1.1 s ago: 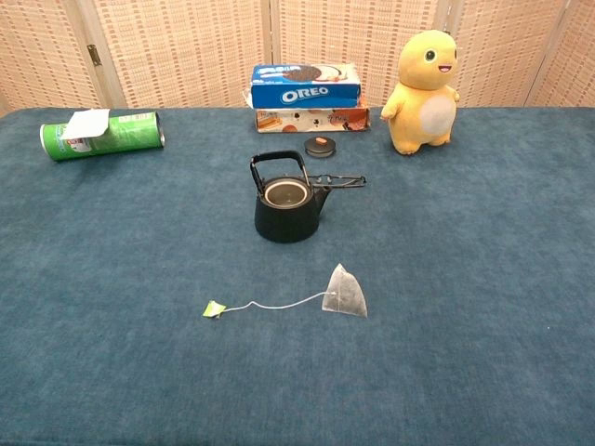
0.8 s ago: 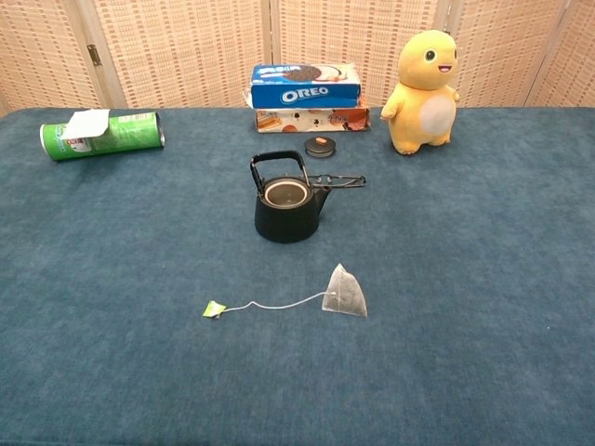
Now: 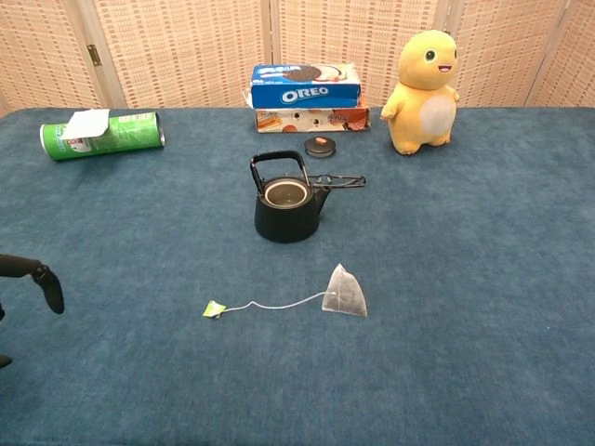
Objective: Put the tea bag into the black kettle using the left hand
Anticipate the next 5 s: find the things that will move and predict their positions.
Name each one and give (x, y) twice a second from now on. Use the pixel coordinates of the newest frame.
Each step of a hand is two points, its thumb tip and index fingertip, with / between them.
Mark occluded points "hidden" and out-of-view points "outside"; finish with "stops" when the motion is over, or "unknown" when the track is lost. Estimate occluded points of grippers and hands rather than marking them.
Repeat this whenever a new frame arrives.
tea bag with green tag: (344, 294) (344, 294) (344, 294) (344, 294) (344, 294) (344, 294) (344, 294) (343, 293) (321, 285) (220, 230) (256, 190)
black and silver robot hand: (9, 360)/(59, 310) (122, 326)/(151, 291) (176, 315)/(193, 289) (203, 319)/(220, 296) (212, 313)/(221, 300) (221, 308)/(222, 301) (218, 310)/(220, 305) (214, 299)/(216, 294) (204, 236)/(208, 230) (216, 122)/(219, 115) (249, 84)/(252, 76)

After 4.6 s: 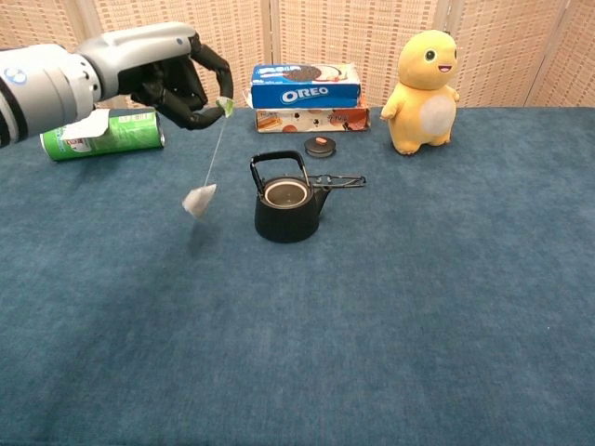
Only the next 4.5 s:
tea bag with green tag: (199, 200) (270, 188) (314, 178) (316, 173) (298, 173) (280, 185) (285, 205) (285, 210) stops
black and silver robot hand: (223, 110)/(226, 102) (256, 78)/(258, 69) (268, 64)/(271, 55) (253, 72)/(256, 64) (235, 69)/(238, 61) (221, 87)/(224, 80) (219, 162)/(223, 155) (208, 240)/(229, 188) (108, 237)/(150, 130) outside

